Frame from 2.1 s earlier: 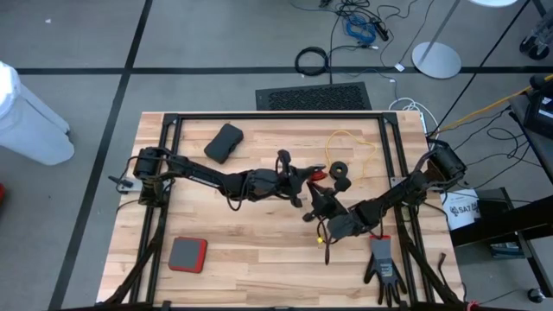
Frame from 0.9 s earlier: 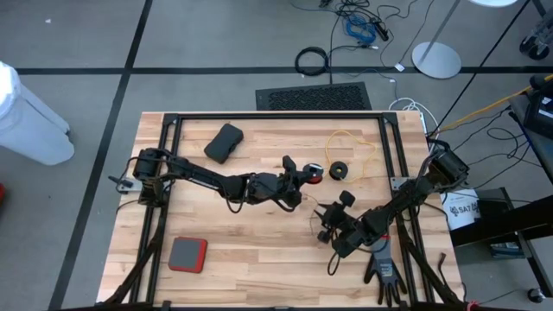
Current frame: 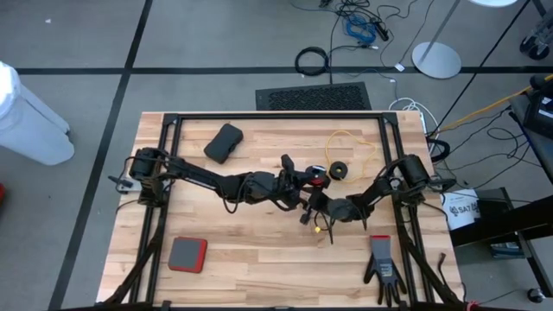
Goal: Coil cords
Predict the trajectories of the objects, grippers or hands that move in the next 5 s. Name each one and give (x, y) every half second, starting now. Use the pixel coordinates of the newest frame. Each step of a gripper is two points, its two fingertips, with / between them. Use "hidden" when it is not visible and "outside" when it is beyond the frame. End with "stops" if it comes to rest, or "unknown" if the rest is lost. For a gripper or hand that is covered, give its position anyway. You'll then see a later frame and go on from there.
red wire spool: (316, 175) (315, 175) (315, 176) (315, 177) (315, 177) (315, 179) (315, 181) (314, 182) (293, 190) (291, 186) (295, 174)
robot's left gripper: (315, 176)/(315, 176) (315, 176)/(315, 176) (314, 177)/(314, 177) (314, 177)/(314, 177) (314, 177)/(314, 177) (315, 178)/(315, 178) (315, 182)/(315, 182) (313, 183)/(313, 183) (294, 190)/(294, 190) (293, 178)/(293, 178) (291, 172)/(291, 172)
robot's right gripper: (292, 193)/(295, 188) (290, 196)/(292, 192) (292, 198)/(293, 196) (291, 194)/(292, 194) (291, 198)/(292, 194) (291, 193)/(292, 191) (291, 191)/(292, 190) (297, 184)/(297, 184) (300, 180)/(300, 180) stops

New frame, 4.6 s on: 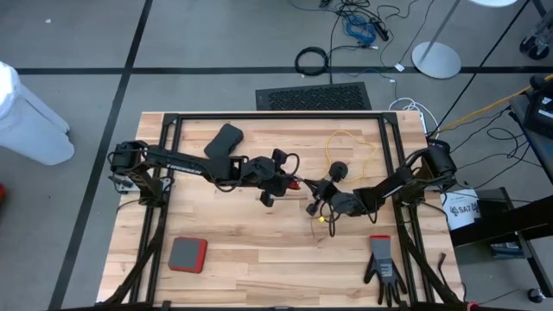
red wire spool: (292, 184) (296, 171) (301, 158) (303, 157) (305, 156) (307, 155) (308, 158) (309, 161) (302, 162) (287, 158) (289, 147)
robot's left gripper: (294, 178)/(294, 178) (291, 171)/(291, 171) (302, 158)/(302, 158) (306, 152)/(306, 152) (306, 153)/(306, 153) (307, 155)/(307, 155) (308, 157)/(308, 157) (310, 162)/(310, 162) (305, 167)/(305, 167) (287, 163)/(287, 163) (289, 148)/(289, 148)
robot's right gripper: (304, 180)/(304, 180) (302, 181)/(302, 181) (297, 178)/(297, 178) (300, 176)/(300, 176) (300, 180)/(303, 175) (292, 177)/(294, 172) (291, 172)/(292, 170) (293, 165)/(293, 165) (297, 158)/(297, 158) (300, 157)/(300, 157) (293, 156)/(293, 156)

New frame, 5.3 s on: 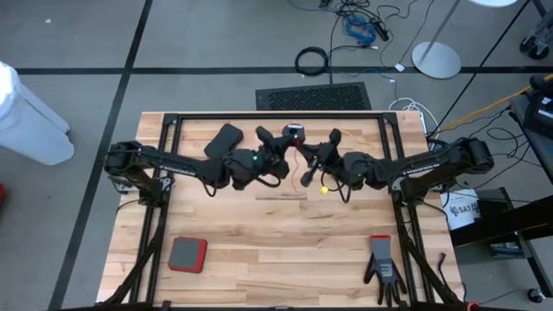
red wire spool: (294, 135) (303, 129) (308, 129) (304, 142) (299, 155) (294, 168) (289, 173) (289, 175) stops
robot's left gripper: (293, 135)/(293, 135) (299, 127)/(299, 127) (302, 125)/(302, 125) (305, 137)/(305, 137) (295, 145)/(295, 145) (291, 159)/(291, 159) (287, 165)/(287, 165) (287, 167)/(287, 167) stops
robot's right gripper: (295, 146)/(295, 146) (296, 142)/(296, 142) (293, 145)/(294, 144) (294, 150)/(294, 150) (291, 160)/(292, 159) (290, 168)/(290, 168) (287, 178)/(287, 178) (275, 189)/(277, 182) (269, 191)/(270, 184) (269, 194)/(270, 187) (268, 198)/(268, 191)

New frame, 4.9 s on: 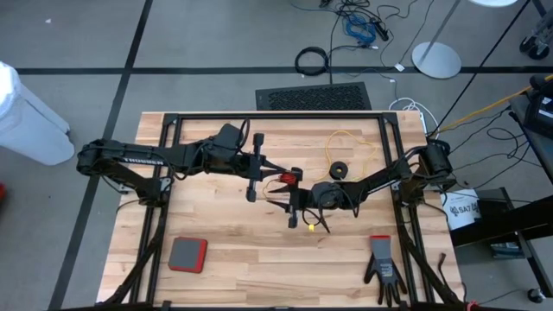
red wire spool: (288, 178) (289, 178) (289, 181) (289, 184) (278, 186) (263, 177) (266, 167) (285, 159) (301, 152) (309, 154) (310, 160)
robot's left gripper: (285, 170)/(285, 170) (286, 171)/(286, 171) (287, 172)/(287, 172) (288, 174)/(287, 174) (279, 178)/(279, 178) (264, 171)/(264, 171) (263, 162)/(263, 162) (287, 153)/(287, 153) (299, 145)/(299, 145) (306, 149)/(306, 149) (306, 153)/(306, 153)
robot's right gripper: (268, 198)/(268, 191) (267, 198)/(267, 191) (266, 195)/(266, 188) (266, 190)/(266, 190) (272, 182)/(272, 182) (275, 179)/(275, 179) (275, 177)/(275, 177) (277, 166)/(277, 166) (291, 156)/(291, 156) (293, 159)/(293, 159) (297, 167)/(297, 167)

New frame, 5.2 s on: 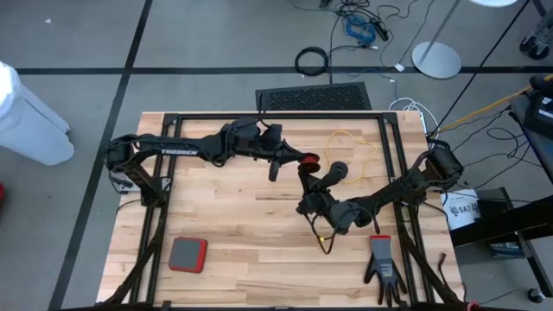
red wire spool: (309, 162) (294, 182) (292, 170) (290, 156) (288, 144) stops
robot's left gripper: (304, 156)/(304, 156) (293, 174)/(293, 174) (291, 165)/(291, 165) (293, 160)/(293, 160) (287, 143)/(287, 143) (287, 146)/(286, 153) (286, 162)/(284, 174) (279, 169)/(277, 181) (269, 161)/(269, 175) (240, 154)/(244, 169) (221, 155)/(225, 170)
robot's right gripper: (300, 170)/(300, 170) (305, 174)/(306, 174) (305, 172)/(305, 172) (308, 170)/(308, 170) (312, 173)/(312, 173) (315, 175)/(315, 175) (316, 175)/(316, 175) (321, 173)/(321, 173) (330, 168)/(330, 168) (347, 172)/(347, 172) (365, 170)/(365, 170)

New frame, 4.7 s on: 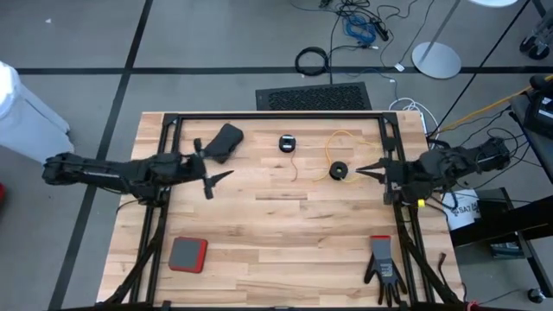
robot's left gripper: (232, 156)/(235, 171) (218, 156)/(222, 170) (216, 160)/(220, 174) stops
robot's right gripper: (354, 171)/(354, 171) (373, 168)/(373, 168) (361, 185)/(361, 185) (356, 187)/(356, 187) (350, 182)/(350, 182) (345, 177)/(345, 177) (345, 171)/(345, 171) stops

